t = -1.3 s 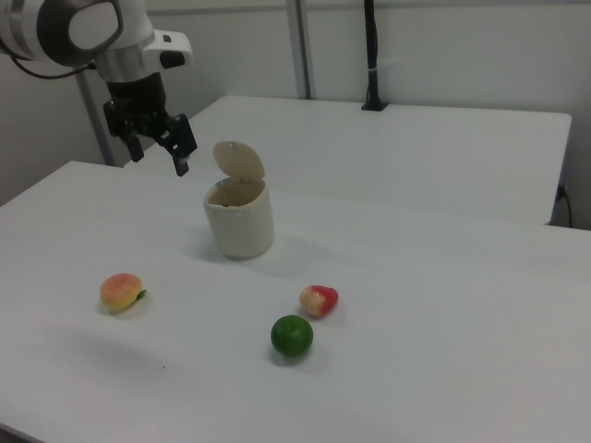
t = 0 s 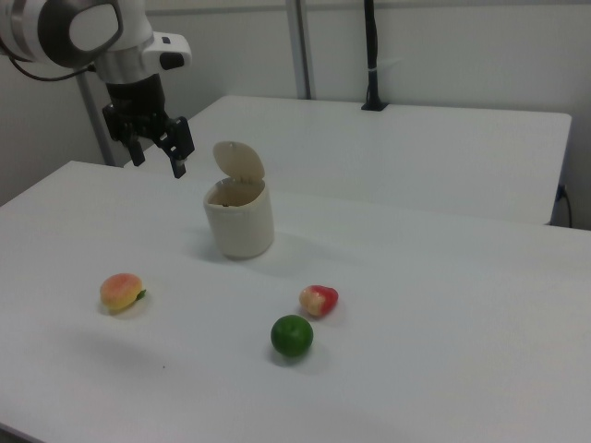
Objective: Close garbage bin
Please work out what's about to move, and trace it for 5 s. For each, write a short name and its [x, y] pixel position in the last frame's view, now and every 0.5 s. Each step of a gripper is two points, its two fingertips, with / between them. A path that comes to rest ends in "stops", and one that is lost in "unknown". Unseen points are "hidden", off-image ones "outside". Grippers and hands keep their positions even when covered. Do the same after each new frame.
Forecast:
cream garbage bin lid: [239, 162] [239, 162] [239, 162] [239, 162] [239, 162] [239, 162] [239, 162] [238, 164] [236, 169] [235, 179] [236, 187]
gripper: [181, 174]/[142, 162] [168, 170]/[165, 169] [183, 156]/[182, 156] [210, 125]/[210, 125] [225, 123]/[225, 122] [240, 121]/[240, 121] [240, 132]/[240, 132] [241, 139]/[241, 139] [239, 155]/[239, 154] [231, 170]/[231, 170] [231, 190]/[231, 190]

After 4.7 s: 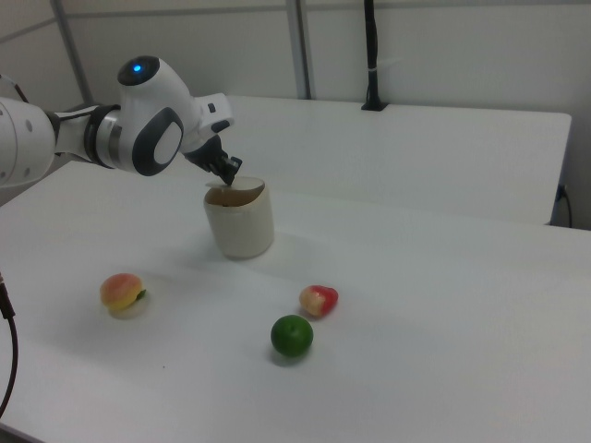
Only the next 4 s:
gripper: [231, 179]/[231, 179] [231, 195]/[231, 195] [231, 197]/[231, 197] [231, 196]/[231, 196] [223, 186]/[221, 186] [207, 176]/[182, 169] [179, 167]/[140, 154] [163, 174]/[123, 161] [182, 171]/[142, 160]

